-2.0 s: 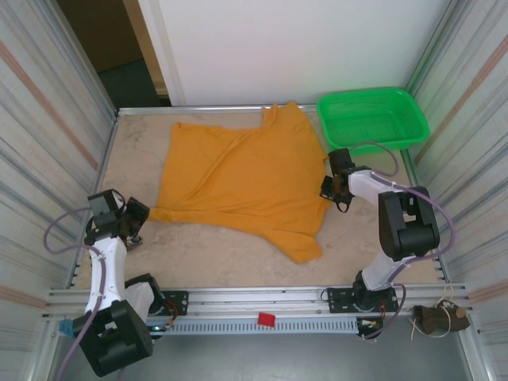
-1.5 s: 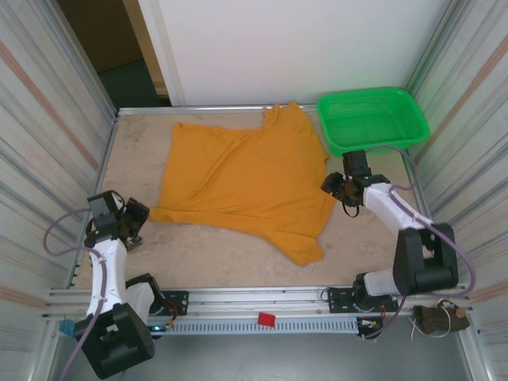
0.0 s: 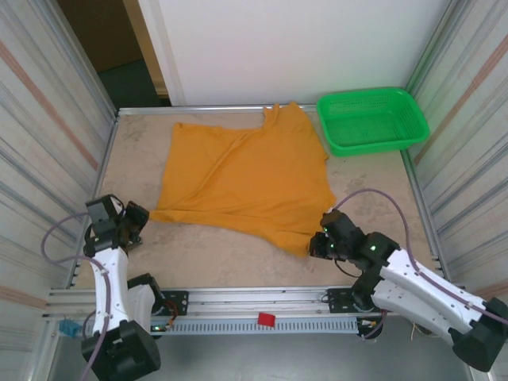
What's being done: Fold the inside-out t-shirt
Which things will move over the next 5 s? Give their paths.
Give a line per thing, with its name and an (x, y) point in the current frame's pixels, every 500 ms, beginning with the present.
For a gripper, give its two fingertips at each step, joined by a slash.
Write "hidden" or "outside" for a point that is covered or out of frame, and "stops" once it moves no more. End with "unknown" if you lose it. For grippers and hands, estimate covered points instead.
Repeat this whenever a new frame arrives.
orange t-shirt: (251, 178) (250, 172) (249, 170) stops
robot's left gripper: (146, 212)/(146, 212) (142, 206)/(142, 206) (140, 191)/(140, 191) (151, 175)/(151, 175) (156, 170)/(156, 170) (154, 162)/(160, 156) (171, 184)/(177, 179) (171, 189)/(178, 184) stops
robot's right gripper: (312, 245)/(312, 245) (317, 225)/(317, 225) (326, 201)/(326, 201) (319, 180)/(319, 180) (318, 169)/(318, 169) (315, 161)/(324, 167) (298, 199)/(309, 203) (292, 207)/(300, 209) (293, 200)/(299, 202) (296, 202)/(296, 202) (295, 168)/(295, 168)

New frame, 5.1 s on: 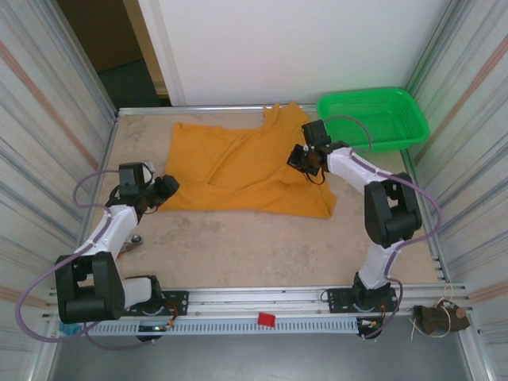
orange t-shirt: (250, 167) (250, 166) (250, 166) (249, 166) (249, 166) (251, 170) (252, 188) (252, 192) stops
robot's left gripper: (171, 189)/(177, 184) (173, 190)/(179, 185) (172, 192)/(178, 187) (153, 208)/(161, 200) (158, 210)/(164, 204) (152, 203)/(152, 203) (147, 226)/(151, 221) (149, 210)/(157, 203) (175, 198)/(183, 194) stops
robot's right gripper: (293, 164)/(293, 164) (282, 153)/(282, 153) (275, 154)/(288, 158) (316, 195)/(333, 202) (322, 206)/(326, 208) (334, 211)/(334, 211) (340, 228)/(348, 234) (324, 200)/(332, 205) (307, 194)/(319, 200) (309, 186)/(309, 186) (306, 173)/(312, 177)

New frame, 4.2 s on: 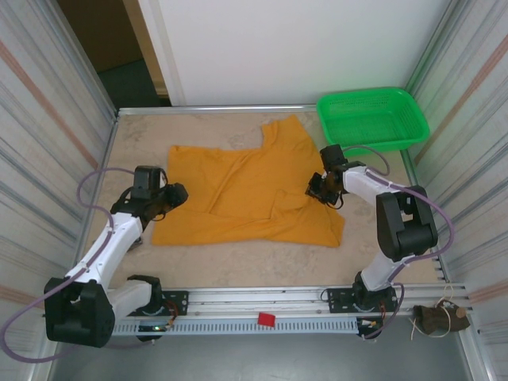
robot's left gripper: (175, 198)/(184, 193) (175, 197)/(184, 192) (180, 196)/(188, 192) (181, 196)/(190, 191) (181, 197)/(190, 193) (182, 196)/(190, 192) (182, 197)/(191, 192) (182, 197)/(191, 192) (182, 197)/(191, 192) (178, 198)/(187, 193) (160, 206)/(168, 199)
robot's right gripper: (309, 194)/(313, 197) (304, 174)/(304, 175) (312, 178)/(323, 184) (284, 188)/(295, 189) (286, 195)/(286, 195) (277, 181)/(277, 181) (299, 180)/(309, 181) (307, 185)/(315, 188) (308, 181)/(308, 181) (314, 177)/(326, 181) (318, 222)/(331, 225)

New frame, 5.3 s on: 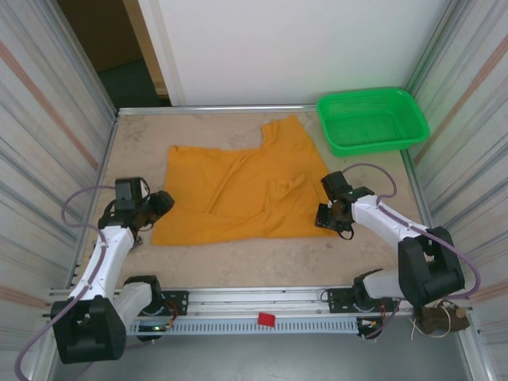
orange t-shirt: (251, 190) (253, 190) (256, 191) (259, 192) (260, 196) (259, 202) stops
robot's left gripper: (163, 207)/(171, 201) (164, 208)/(172, 201) (166, 230)/(173, 221) (166, 246)/(172, 235) (170, 237)/(170, 237) (162, 247)/(164, 243) (144, 215)/(152, 205) (166, 161)/(176, 155) (176, 150)/(187, 147) (178, 152)/(188, 150) (184, 158)/(184, 158)
robot's right gripper: (321, 223)/(329, 225) (338, 226)/(338, 226) (342, 225)/(358, 235) (341, 233)/(355, 245) (349, 239)/(349, 239) (355, 242)/(359, 247) (347, 181)/(357, 191) (297, 128)/(311, 131) (292, 131)/(305, 132) (293, 129)/(309, 130) (293, 129)/(301, 131)

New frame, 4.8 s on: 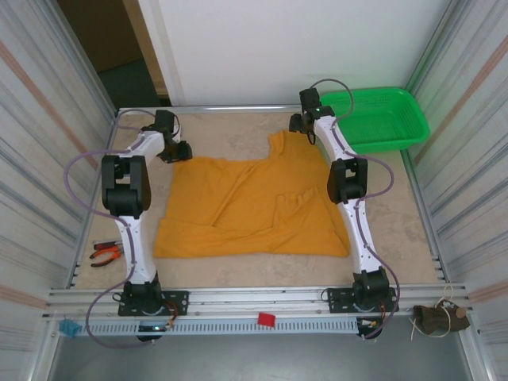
orange t-shirt: (258, 204) (256, 203) (255, 198) (254, 188) (249, 198) stops
robot's left gripper: (180, 158)/(188, 157) (184, 158)/(184, 158) (176, 137)/(176, 137) (168, 156)/(168, 156) (165, 172)/(165, 172) (164, 180)/(164, 179) (155, 192)/(163, 186) (174, 182)/(181, 176) (176, 184)/(182, 178) (175, 184)/(182, 179) (175, 180)/(182, 174)
robot's right gripper: (294, 127)/(309, 128) (294, 131)/(294, 131) (306, 107)/(306, 107) (312, 124)/(312, 124) (318, 158)/(318, 158) (322, 173)/(322, 173) (324, 187)/(331, 189) (293, 183)/(302, 185) (294, 185)/(294, 185) (282, 215)/(294, 215) (310, 200)/(310, 200)

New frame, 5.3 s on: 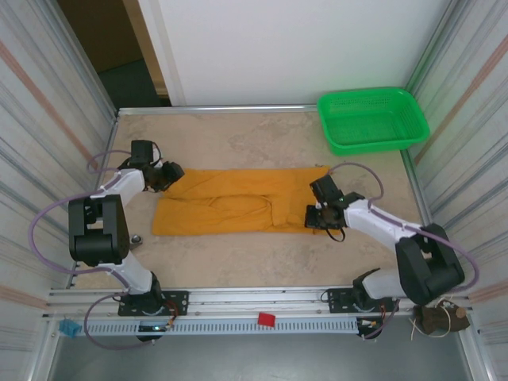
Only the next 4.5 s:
orange t-shirt: (248, 201) (248, 201) (248, 201) (249, 201) (253, 200) (255, 199) (256, 199) (259, 200) stops
robot's left gripper: (176, 180)/(182, 174) (178, 174)/(185, 168) (180, 176)/(187, 171) (183, 189)/(190, 184) (183, 189)/(190, 184) (168, 176)/(175, 170) (174, 185)/(177, 183) (167, 194)/(171, 191) (191, 164)/(198, 164) (183, 172)/(188, 172)
robot's right gripper: (312, 221)/(312, 221) (312, 207)/(319, 208) (320, 204)/(328, 208) (319, 197)/(324, 199) (326, 186)/(330, 188) (313, 192)/(318, 194) (314, 212)/(318, 213) (320, 211)/(324, 213) stops

